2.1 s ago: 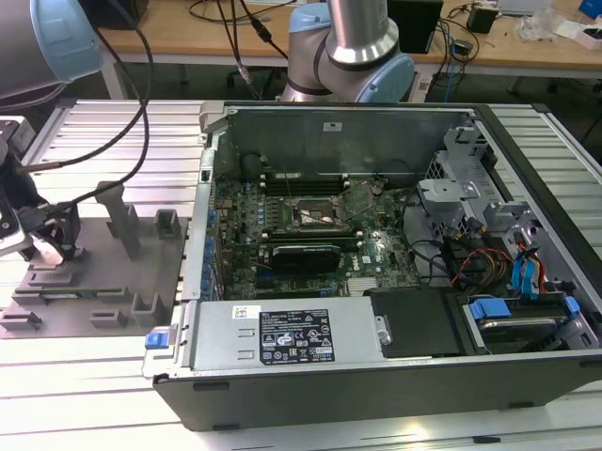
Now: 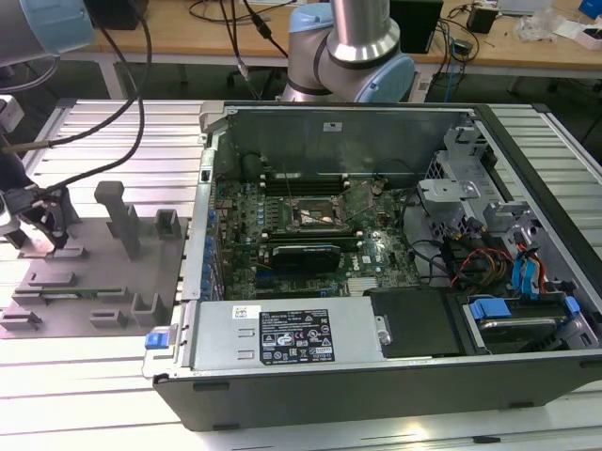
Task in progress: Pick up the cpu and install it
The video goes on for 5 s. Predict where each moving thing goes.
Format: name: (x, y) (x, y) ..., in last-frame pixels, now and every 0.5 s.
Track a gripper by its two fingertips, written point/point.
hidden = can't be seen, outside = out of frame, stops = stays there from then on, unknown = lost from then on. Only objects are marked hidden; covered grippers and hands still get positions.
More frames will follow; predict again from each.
square silver CPU chip: (37, 243) (35, 241) (33, 239) (32, 238) (31, 237) (30, 234) (28, 231) (27, 229) (24, 224) (19, 217) (9, 203)
gripper: (62, 245)/(28, 246) (60, 243)/(26, 244) (59, 241)/(24, 241) (58, 240)/(23, 240) (57, 238)/(22, 239) (56, 237)/(21, 237) (54, 234)/(19, 234) (53, 231)/(18, 231) (53, 229)/(17, 230) (47, 220)/(10, 220) (34, 201)/outside

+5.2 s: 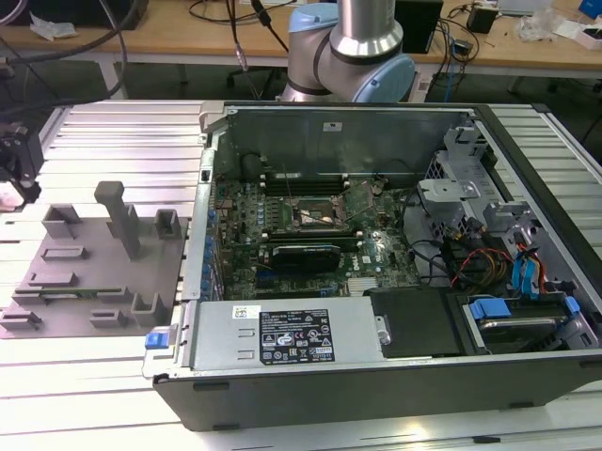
gripper: (33, 200)/outside (30, 195)/outside (26, 189)/outside (18, 178)/outside (15, 172)/outside (9, 163)/outside (3, 154)/outside outside outside outside (17, 139)/outside

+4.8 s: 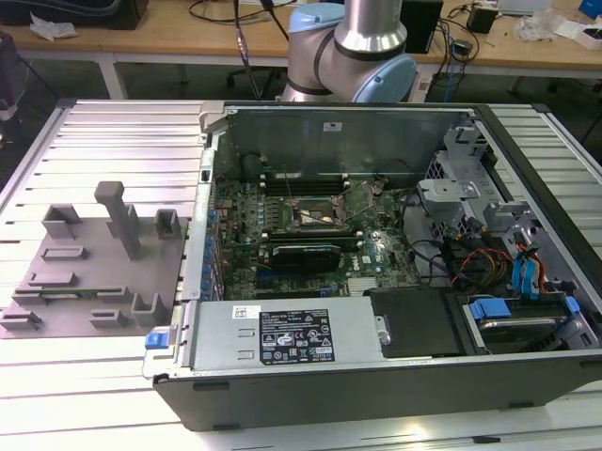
square silver CPU chip: hidden (0, 135) (5, 135) (12, 135) (37, 135) (53, 135) (64, 135) (74, 135) (81, 135) (89, 135) (101, 135)
gripper: (11, 139)/outside (23, 139)/outside (35, 139)/outside (47, 139)/(2, 139) (66, 139)/(21, 139) (79, 139)/(35, 139) (95, 139)/(51, 139) (103, 139)/(59, 139) (106, 139)/(62, 139) (117, 139)/(73, 139) (129, 139)/(85, 139)

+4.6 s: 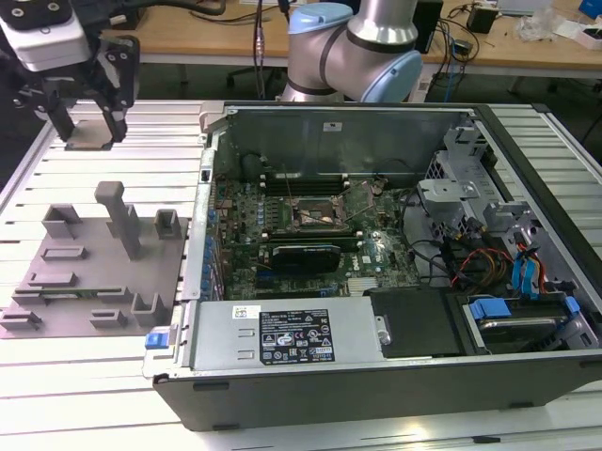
square silver CPU chip: (90, 135) (103, 135) (117, 134) (134, 134) (149, 134) (163, 134) (177, 134) (190, 134) (204, 134) (219, 134) (233, 134)
gripper: (119, 139)/(76, 139) (131, 139)/(88, 139) (145, 139)/(102, 139) (160, 139)/(117, 139) (174, 139)/(132, 139) (185, 139)/(143, 139) (199, 139)/(156, 139) (213, 139)/(171, 139) (227, 139)/(185, 139) (241, 139)/(200, 139) (257, 139)/(216, 139)

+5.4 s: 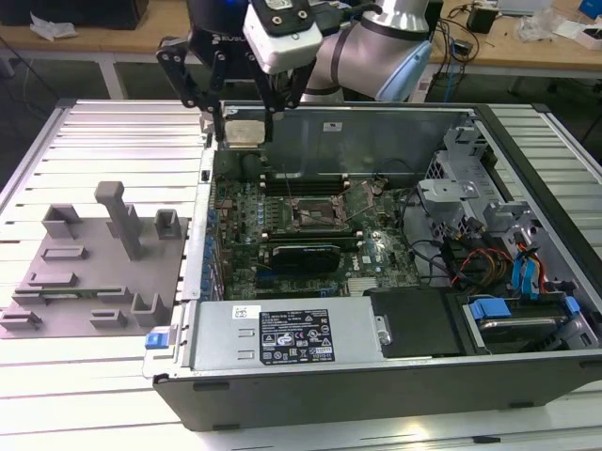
square silver CPU chip: (245, 134) (261, 140) (275, 145) (285, 151) (288, 155) (289, 158) (288, 160) (292, 162) (304, 166) (311, 173) (315, 179)
gripper: (267, 139)/(226, 139) (272, 142)/(231, 142) (294, 150)/(254, 150) (304, 156)/(265, 155) (307, 160)/(270, 159) (306, 163)/(270, 163) (305, 164)/(270, 163) (304, 165)/(271, 165) (319, 170)/(287, 170) (324, 175)/(293, 175) (330, 185)/(300, 185)

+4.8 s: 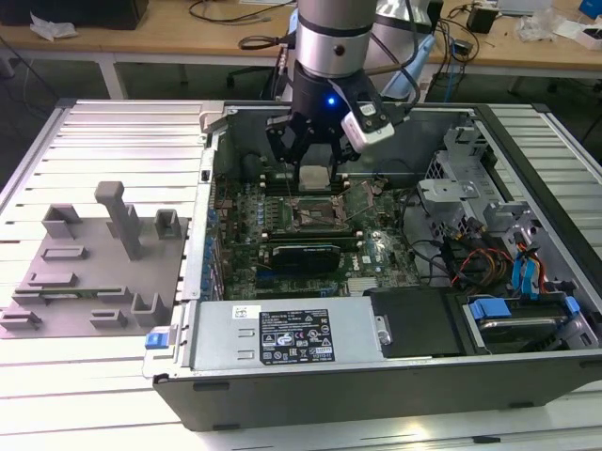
gripper: (328, 181)/(298, 182) (331, 187)/(301, 187) (331, 187)/(301, 188) (331, 187)/(301, 188) (331, 187)/(301, 188) (332, 188)/(302, 187) (332, 190)/(302, 186) (333, 191)/(303, 185) (333, 193)/(304, 184) stops

